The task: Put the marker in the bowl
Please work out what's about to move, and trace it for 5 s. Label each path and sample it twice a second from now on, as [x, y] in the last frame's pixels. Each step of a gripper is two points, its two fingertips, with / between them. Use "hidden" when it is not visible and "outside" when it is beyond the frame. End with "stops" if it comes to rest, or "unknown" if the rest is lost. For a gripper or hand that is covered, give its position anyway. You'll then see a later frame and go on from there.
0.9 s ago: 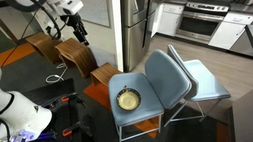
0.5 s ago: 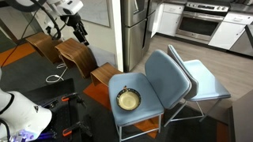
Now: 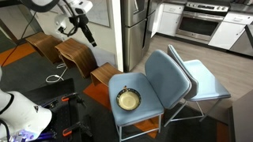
gripper: [95, 45]/[91, 38] [118, 54]/[110, 49] [128, 65]/[119, 62] [129, 72]/[120, 69] [127, 74]/[118, 71] [126, 76]/[117, 74] [131, 84]/[122, 81] [134, 85]/[125, 82] [129, 88]/[120, 86] stops

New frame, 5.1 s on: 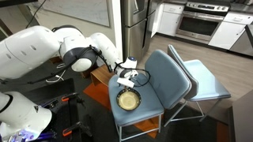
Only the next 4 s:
orange marker: [124, 90] [124, 90] [124, 90] [124, 89] [122, 88] [122, 88] [123, 89] [127, 95] [130, 102]
gripper: [129, 89]/[120, 86] [129, 89]/[120, 86] [128, 89]/[120, 86] [127, 89]/[122, 87] [126, 88]/[124, 88] [122, 81]/[120, 80] [125, 81]/[123, 81] [129, 91]/[127, 90] [129, 91]/[123, 89]

